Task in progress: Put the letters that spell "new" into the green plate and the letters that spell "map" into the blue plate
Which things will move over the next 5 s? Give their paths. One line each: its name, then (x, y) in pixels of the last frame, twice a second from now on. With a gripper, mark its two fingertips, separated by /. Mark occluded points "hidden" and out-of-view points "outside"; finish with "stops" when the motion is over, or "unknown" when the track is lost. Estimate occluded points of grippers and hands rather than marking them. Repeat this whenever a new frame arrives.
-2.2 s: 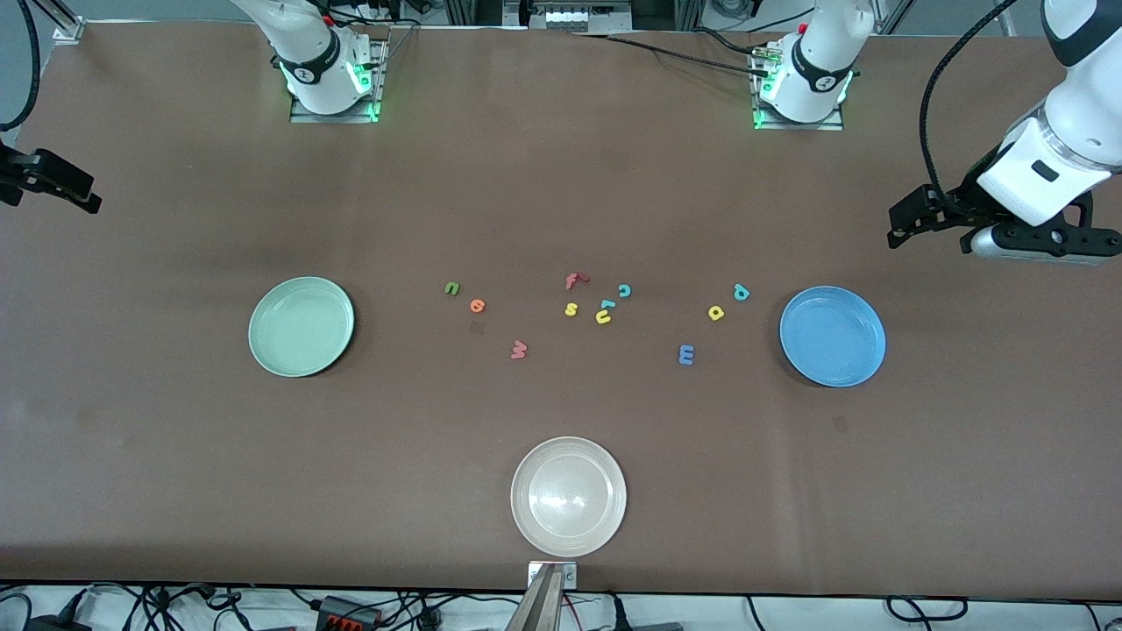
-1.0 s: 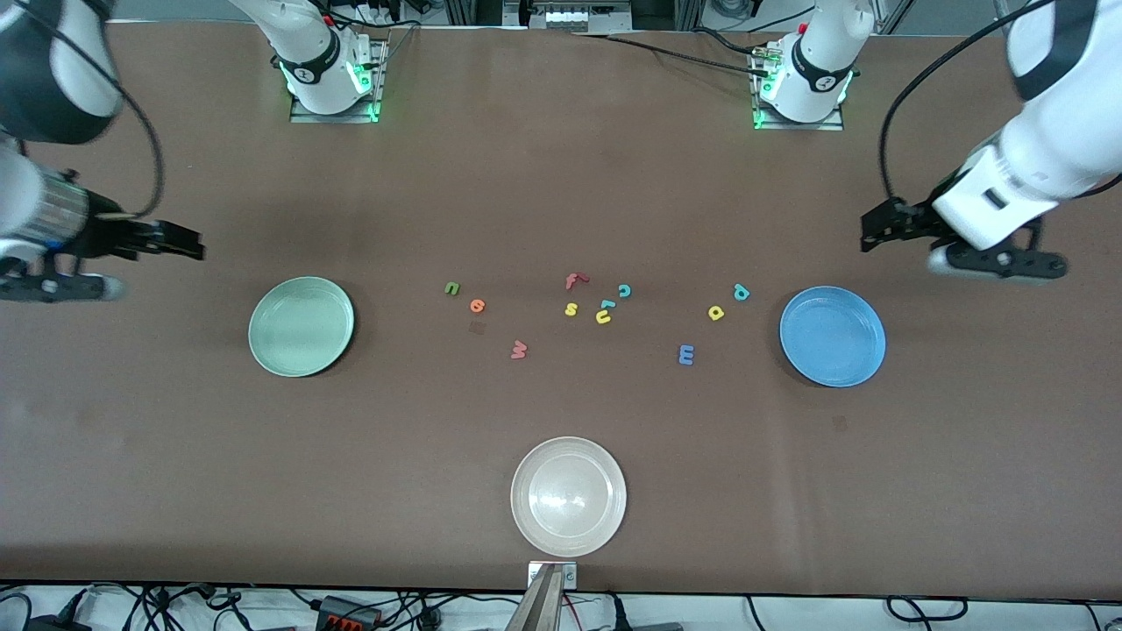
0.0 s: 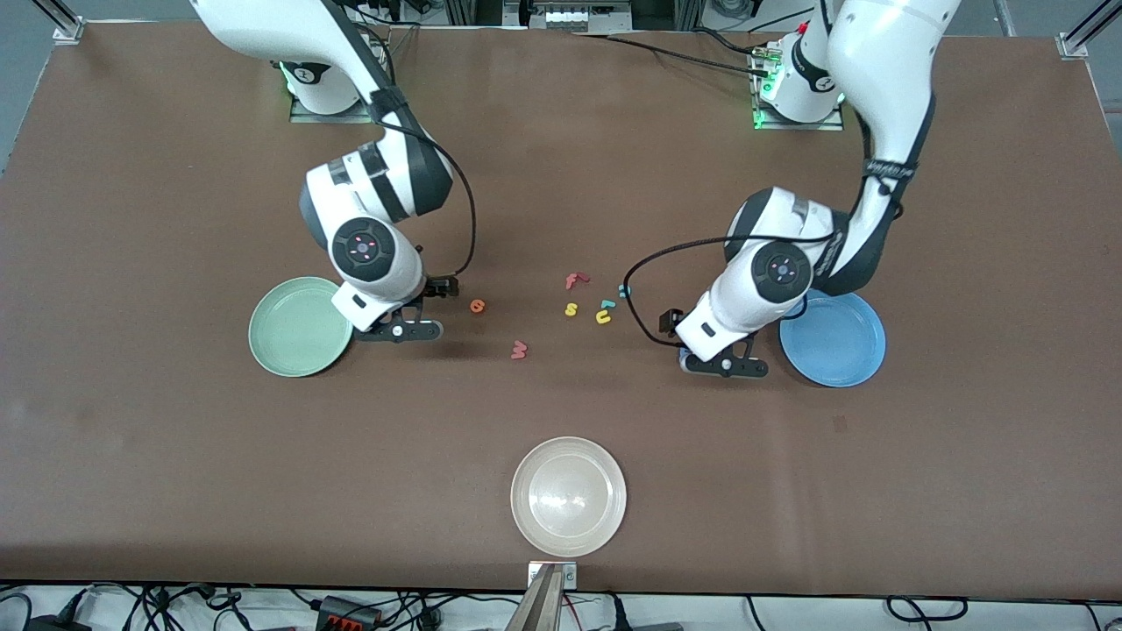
blue letter m: (685, 354) hidden hidden hidden hidden hidden hidden hidden (813, 338) stops
robot's left gripper: (672, 333)/(720, 337) (684, 365)/(729, 365) (667, 360)/(710, 362) (676, 360)/(694, 361) (687, 360)/(701, 360) (778, 345)/(793, 344) (811, 335)/(828, 333) (764, 327)/(812, 326) (713, 302)/(756, 314) (703, 293)/(737, 314) (700, 295)/(724, 318)
robot's right gripper: (389, 293)/(439, 293) (418, 294)/(454, 303) (428, 283)/(458, 294) (433, 280)/(460, 290) (433, 281)/(456, 291) (437, 284)/(455, 292) stops

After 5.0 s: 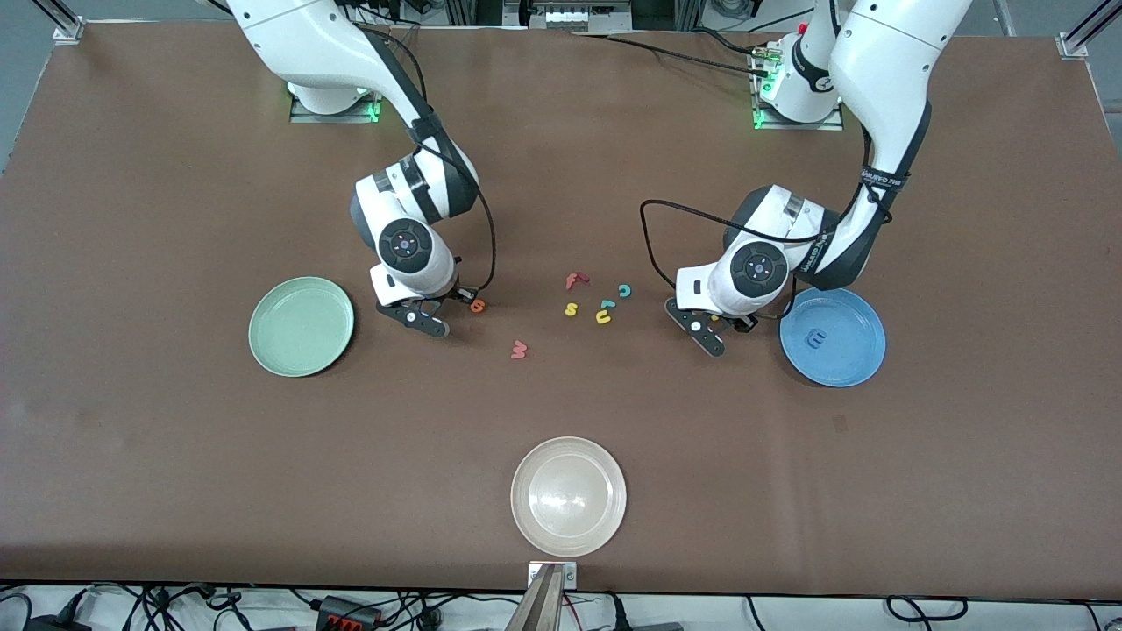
yellow letter a: hidden (715, 312) (715, 312) (715, 312) hidden hidden hidden hidden (863, 337) stops
robot's left gripper: (700, 294)/(724, 318) (708, 299)/(729, 321) (707, 302)/(725, 321) (713, 309)/(722, 319) (772, 317)/(782, 327) (839, 318)/(855, 332) (808, 308)/(846, 338) (740, 293)/(784, 311) (718, 283)/(762, 296) stops
robot's right gripper: (440, 289)/(452, 294) (349, 310)/(361, 314) (299, 317)/(316, 322) (307, 329)/(354, 337) (411, 322)/(452, 324) (458, 306)/(489, 313) (463, 301)/(490, 308) (469, 304)/(482, 307) (367, 329)/(380, 333) (265, 329)/(279, 332) (276, 330)/(291, 333)

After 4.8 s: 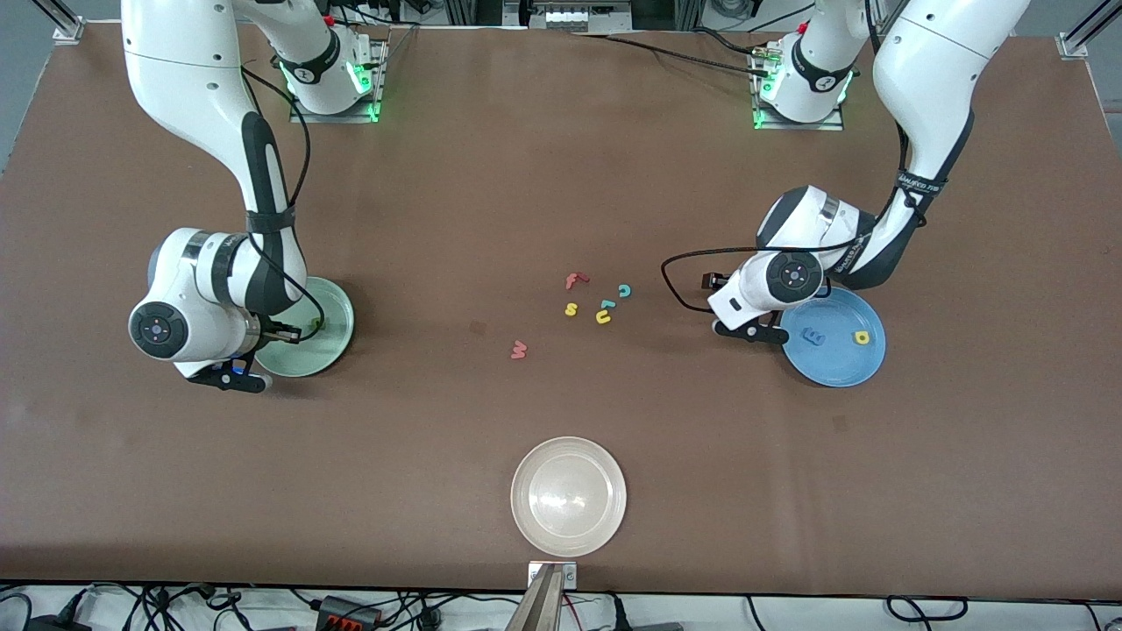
robot's left gripper: (715, 285)/(759, 291) (716, 286)/(749, 290) (721, 290)/(750, 293) (724, 289)/(748, 292) (733, 291)/(748, 293) (736, 293)/(750, 295) (799, 309)/(814, 313) (827, 316)/(854, 325) (831, 310)/(880, 329) (860, 289)/(920, 311) (914, 256)/(983, 270)
robot's right gripper: (274, 328)/(288, 331) (266, 340)/(304, 346) (370, 345)/(412, 346) (450, 343)/(487, 349) (488, 342)/(518, 351) (499, 345)/(527, 354) (508, 349)/(529, 355) (512, 351)/(526, 354) (457, 365)/(470, 367) (314, 351)/(328, 352) (270, 310)/(283, 310)

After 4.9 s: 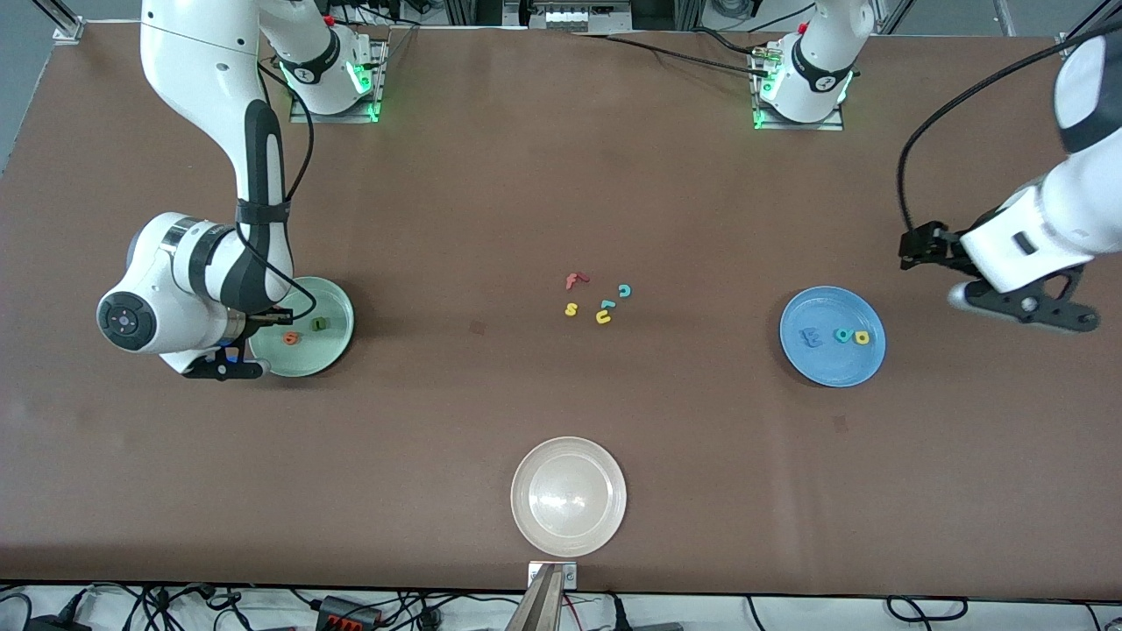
robot's left gripper: (904, 263)/(972, 280) (924, 254)/(995, 261) (907, 250)/(974, 257) (906, 238)/(973, 245) stops
robot's right gripper: (271, 316)/(284, 316) (281, 306)/(294, 306) (272, 311)/(301, 311) (253, 320)/(301, 320) (245, 333)/(295, 335) (204, 315)/(261, 321) (47, 274)/(113, 286) outside/(63, 255) outside/(71, 246) outside/(69, 236) (13, 220)/(84, 229)

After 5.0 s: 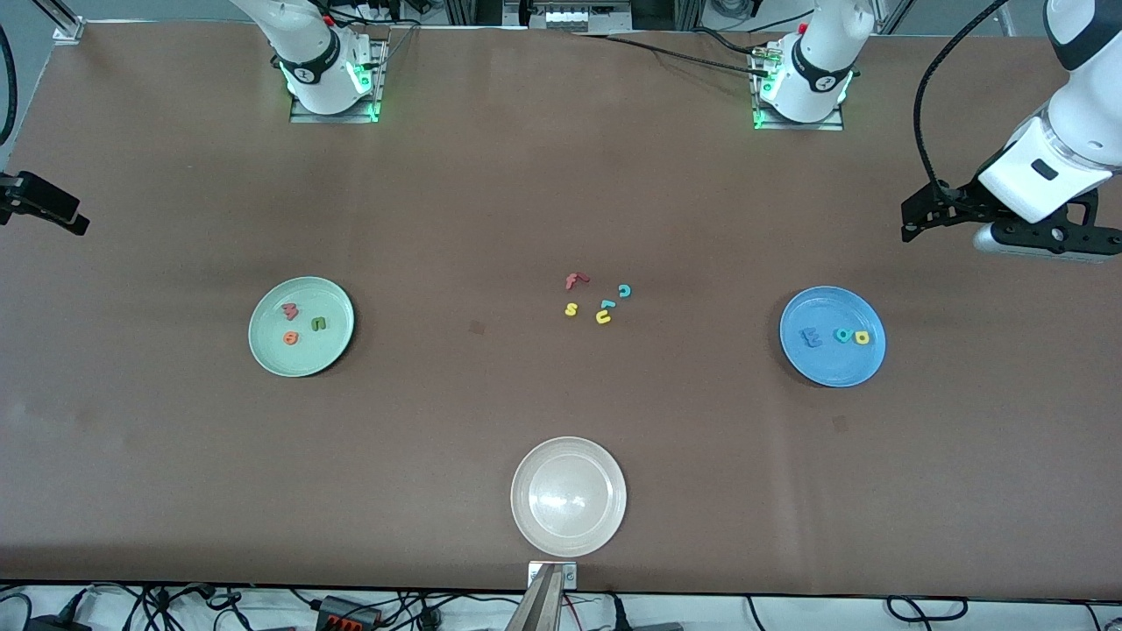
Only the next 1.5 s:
robot's right gripper: (12, 220)/(84, 230) (15, 212)/(87, 221) (28, 205)/(99, 213) (29, 204)/(100, 212)

